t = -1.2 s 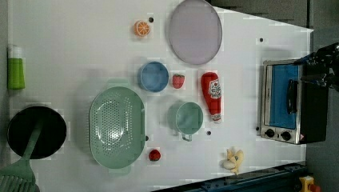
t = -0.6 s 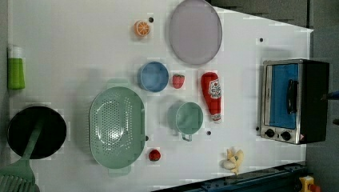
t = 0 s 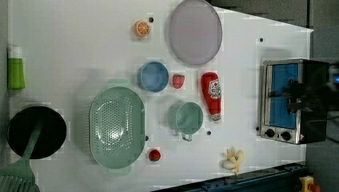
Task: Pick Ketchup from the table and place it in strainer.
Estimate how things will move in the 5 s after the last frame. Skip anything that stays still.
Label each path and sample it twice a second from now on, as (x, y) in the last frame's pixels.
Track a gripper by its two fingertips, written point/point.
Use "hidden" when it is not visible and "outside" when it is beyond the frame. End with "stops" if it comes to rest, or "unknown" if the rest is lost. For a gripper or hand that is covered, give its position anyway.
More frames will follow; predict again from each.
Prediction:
red ketchup bottle: (212, 94) (212, 94) (212, 94) (212, 94) (212, 95) (219, 93) (244, 90) (270, 90) (248, 95) (196, 103) (146, 110)
black robot gripper: (269, 95)/(281, 94) (238, 99)/(251, 98) (229, 93)/(240, 94) (212, 101)/(224, 101) (206, 102)/(217, 102) (213, 100)/(223, 100) (237, 97)/(248, 98) (260, 98)/(272, 98) (236, 103)/(249, 103) (184, 111)/(198, 112) (135, 119)/(150, 120)

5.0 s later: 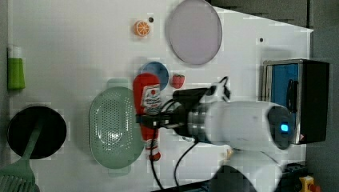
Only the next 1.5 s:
red ketchup bottle: (148, 110) (128, 111) (118, 114) (115, 119)
black robot gripper: (136, 119)/(151, 120) (120, 119)/(137, 119) (123, 115)/(140, 116) (141, 110)/(158, 111)

